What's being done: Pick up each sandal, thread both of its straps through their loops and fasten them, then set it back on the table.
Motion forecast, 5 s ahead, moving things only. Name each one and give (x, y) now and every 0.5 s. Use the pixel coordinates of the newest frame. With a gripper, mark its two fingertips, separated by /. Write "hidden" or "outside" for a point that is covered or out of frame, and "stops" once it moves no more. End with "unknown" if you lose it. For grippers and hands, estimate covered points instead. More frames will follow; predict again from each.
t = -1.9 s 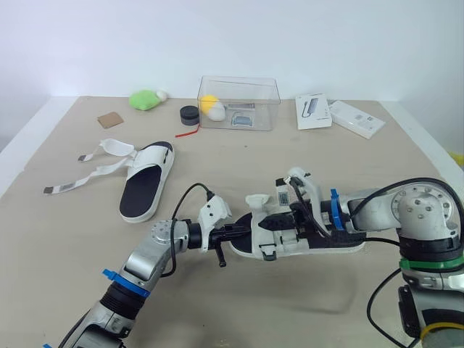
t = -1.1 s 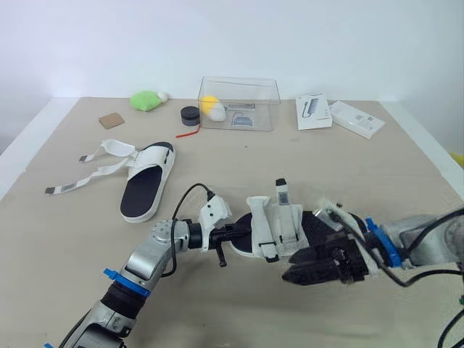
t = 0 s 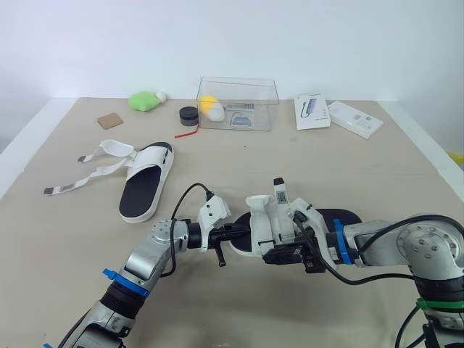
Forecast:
black and white sandal: (296, 228) (296, 228) (296, 228) (296, 228) (293, 228) (293, 228) (290, 225) stops
right gripper: (262, 259)/(266, 255) (271, 299)/(275, 294) (294, 304)/(297, 273) (287, 291)/(275, 255) (274, 293)/(262, 278) (270, 286)/(266, 281) (254, 213)/(250, 209) (251, 198)/(248, 194) (255, 197)/(252, 191) (270, 195)/(271, 177) (285, 193)/(290, 163)

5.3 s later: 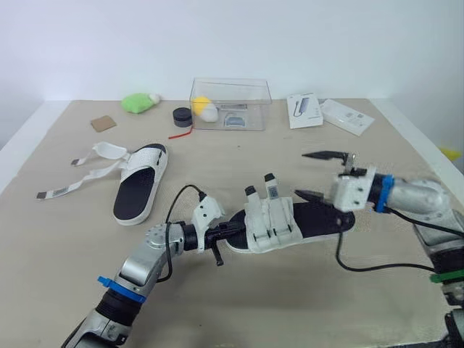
black and white sandal: (287, 223) (277, 228) (273, 229) (294, 219) (329, 204) (364, 190) (384, 185) (393, 185) stops
black and white sandal: (133, 181) (129, 182) (128, 182) (126, 183) (123, 184) (121, 185) (123, 183) (127, 179) (134, 174) stops
left gripper: (245, 227)/(244, 232) (230, 210)/(226, 207) (226, 212)/(215, 193) (224, 212)/(209, 185) (219, 203)/(202, 177) (214, 194)/(195, 169) (184, 191)/(163, 159) (137, 191)/(115, 147) (136, 190)/(120, 150) (141, 185)/(124, 148) (145, 167)/(136, 150)
right gripper: (294, 191)/(302, 155) (285, 216)/(281, 186) (277, 225)/(270, 210) (291, 213)/(291, 202) (320, 196)/(330, 175) (349, 178)/(369, 148) (323, 172)/(342, 139) (259, 172)/(273, 140) (246, 171)/(259, 139) stops

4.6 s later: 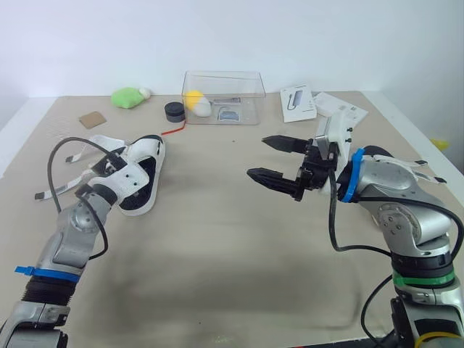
black and white sandal: (394, 186) (394, 186) (394, 186) (393, 186) (390, 185) (387, 185) (386, 185) (385, 184) (383, 184) (382, 184) (377, 183)
black and white sandal: (135, 173) (134, 173) (167, 193) (182, 215) (181, 217) (178, 212) (178, 211) (177, 210) (174, 210) (172, 210) (170, 210)
left gripper: (142, 184)/(125, 148) (146, 163)/(139, 150) (179, 181)/(173, 182) (193, 210)/(187, 212) (189, 205)/(182, 216) (181, 180)/(175, 206) (180, 174)/(175, 204) (174, 172)/(169, 203) (167, 170)/(162, 202) (159, 168)/(155, 201) (156, 173)/(152, 191)
right gripper: (246, 172)/(262, 140) (245, 169)/(261, 137) (262, 189)/(266, 157) (265, 203)/(267, 170) (261, 210)/(263, 177) (253, 214)/(256, 181) (234, 215)/(242, 185) (225, 214)/(234, 194) (221, 213)/(227, 204) (216, 212)/(220, 213) (212, 211)/(215, 215)

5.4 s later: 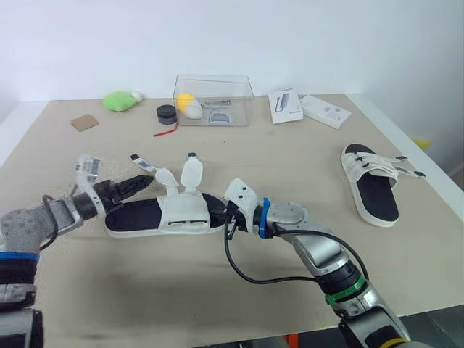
black and white sandal: (169, 210) (171, 207) (169, 208) (166, 209) (165, 210) (165, 210) (165, 213) (163, 216) (160, 217) stops
left gripper: (154, 178)/(151, 181) (162, 154)/(157, 177) (164, 156)/(158, 174) (165, 158)/(160, 171) (164, 160)/(160, 168) (176, 181)/(172, 181) (186, 199)/(182, 200) (173, 209)/(169, 209) (152, 222)/(147, 215) (130, 235)/(125, 221) (172, 259)/(161, 238)
right gripper: (210, 211)/(212, 215) (210, 210)/(212, 215) (208, 211)/(211, 215) (206, 211)/(209, 216) (204, 212)/(207, 216) (204, 212)/(207, 216) (204, 212)/(207, 216) (203, 212)/(206, 216) (201, 213)/(204, 217) stops

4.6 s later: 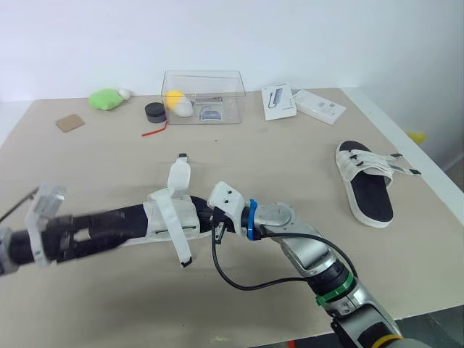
left gripper: (128, 237)/(122, 222) (179, 263)/(167, 240) (193, 259)/(188, 253) (172, 217)/(168, 219) (169, 215)/(165, 217) (168, 216)/(164, 218) (167, 217)/(162, 220) (166, 224)/(162, 225) (166, 232)/(161, 230) (166, 227)/(162, 227) (166, 213)/(161, 216)

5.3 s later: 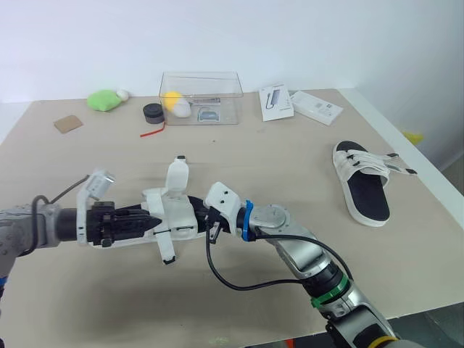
left gripper: (162, 221)/(158, 223) (153, 290)/(144, 268) (177, 262)/(165, 247) (173, 291)/(166, 284) (159, 301)/(152, 273) (156, 300)/(155, 262) (166, 297)/(170, 270) (177, 291)/(181, 277) (182, 288)/(187, 279) (182, 289)/(189, 272) (181, 290)/(189, 268)

